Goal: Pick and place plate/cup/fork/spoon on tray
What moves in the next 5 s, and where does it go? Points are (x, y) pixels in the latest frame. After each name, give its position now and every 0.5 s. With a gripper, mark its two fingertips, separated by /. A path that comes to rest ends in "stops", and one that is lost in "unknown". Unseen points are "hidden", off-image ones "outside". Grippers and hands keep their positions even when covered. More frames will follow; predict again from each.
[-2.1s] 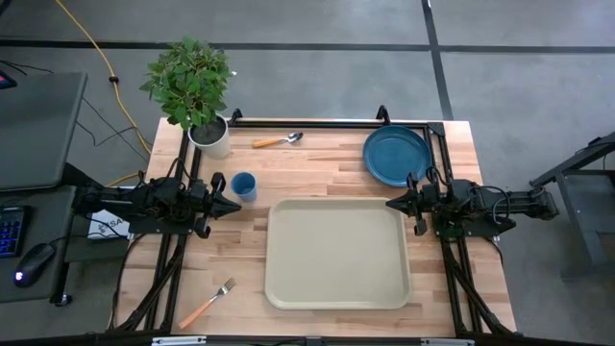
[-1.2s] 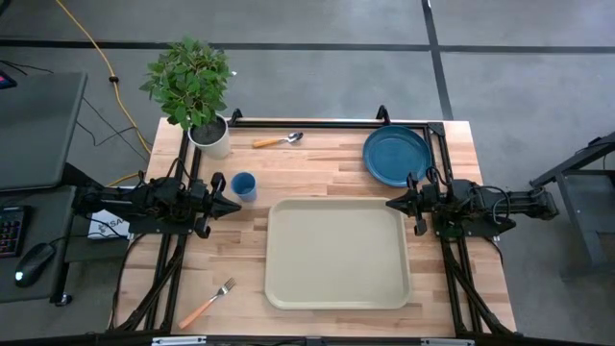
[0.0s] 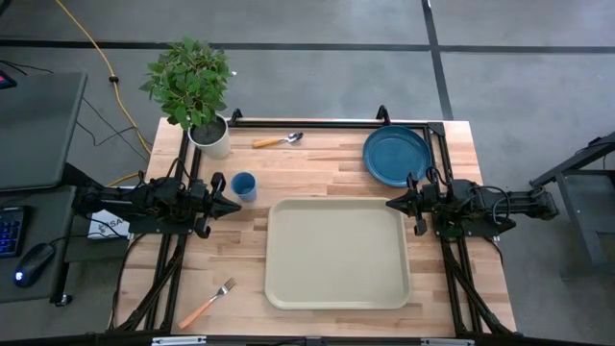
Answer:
robot's left gripper: (240, 209)/(240, 209) (240, 209)/(240, 209) (240, 209)/(240, 209) (240, 209)/(240, 209) (240, 209)/(240, 209) (240, 209)/(240, 209) (238, 206)/(238, 206) (238, 206)/(238, 206) (238, 202)/(238, 202) (235, 193)/(235, 193) (255, 182)/(255, 182)

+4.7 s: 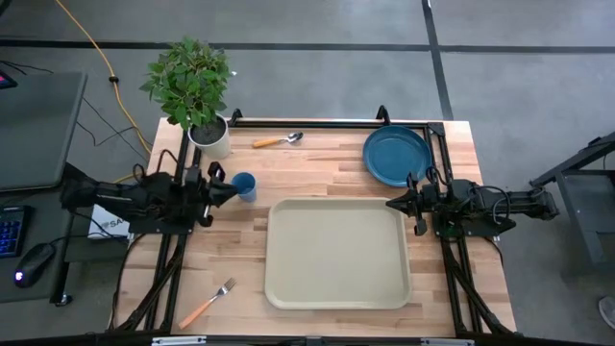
blue plate: (397, 156) (397, 156) (397, 156) (397, 156) (397, 156) (397, 156) (399, 157) (371, 171) (345, 205) (335, 240) (335, 245)
robot's left gripper: (241, 190)/(241, 190) (267, 173)/(267, 173) (292, 172)/(292, 172) (287, 181)/(287, 181) (287, 202)/(287, 202) (287, 204)/(287, 204) (287, 204)/(287, 204) (280, 197)/(280, 197) (280, 188)/(280, 188) (279, 196)/(279, 196) (279, 198)/(279, 198)
robot's right gripper: (386, 204)/(386, 204) (386, 203)/(386, 203) (399, 178)/(399, 178) (376, 167)/(381, 163) (377, 182)/(384, 177) (374, 185)/(381, 179) (377, 181)/(380, 178) (361, 181)/(361, 181) (334, 267)/(334, 267) (336, 276)/(336, 276) (336, 285)/(336, 284)

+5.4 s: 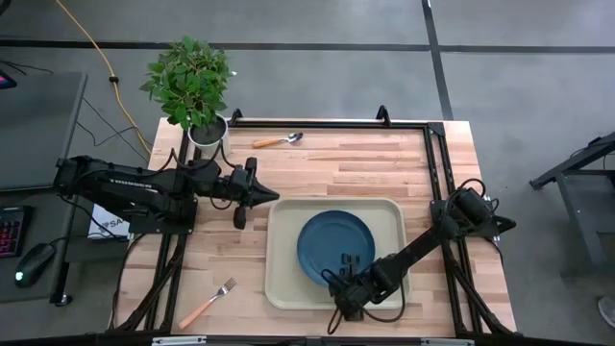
robot's left gripper: (279, 196)/(279, 196) (277, 201)/(277, 201) (277, 197)/(277, 197) (278, 196)/(278, 196) (278, 191)/(278, 191) (273, 181)/(274, 188) (243, 156)/(251, 166) (247, 166)/(254, 175) (249, 163)/(255, 173) (231, 165)/(238, 175) (235, 175)/(241, 185)
robot's right gripper: (340, 293)/(340, 282) (367, 271)/(368, 259) (364, 229)/(369, 221) (335, 200)/(337, 190) (334, 194)/(335, 185) stops

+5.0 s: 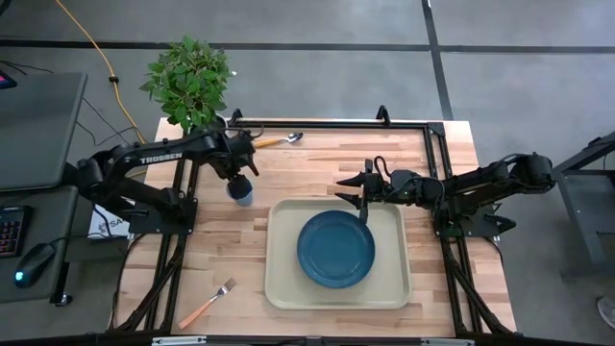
light blue cup: (240, 191) (247, 190) (254, 189) (272, 192) (310, 202) (347, 212) (368, 218) (367, 219) (371, 217) (372, 216) (368, 220)
robot's left gripper: (235, 175)/(241, 185) (236, 180)/(240, 187) (240, 181)/(240, 181) (270, 182)/(270, 182) (325, 203)/(325, 203) (363, 203)/(363, 203) (362, 206)/(362, 206) (354, 209)/(354, 209) (363, 205)/(363, 205) (364, 205)/(364, 205) (360, 209)/(360, 209)
robot's right gripper: (335, 193)/(336, 184) (335, 193)/(336, 184) (335, 193)/(336, 184) (353, 202)/(353, 191) (370, 213)/(370, 201) stops

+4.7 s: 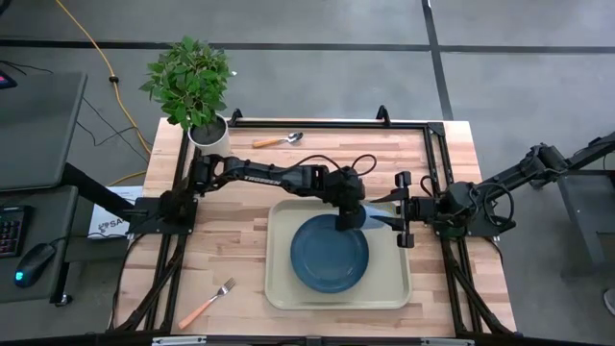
robot's left gripper: (361, 206)/(361, 206) (358, 210)/(358, 210) (357, 210)/(357, 210) (357, 211)/(357, 211) (357, 211)/(357, 211) (357, 210)/(357, 212) (359, 206)/(359, 214) (363, 200)/(364, 210) (363, 191)/(363, 201) (329, 177)/(329, 187) (283, 179)/(284, 189)
robot's right gripper: (371, 215)/(371, 203) (367, 200)/(369, 189) (369, 218)/(370, 208) (357, 219)/(358, 214) (357, 213)/(357, 213) (359, 213)/(359, 213) (361, 211)/(361, 211) (368, 208)/(368, 208) (369, 207)/(369, 207) (365, 200)/(365, 200) (360, 191)/(360, 191)

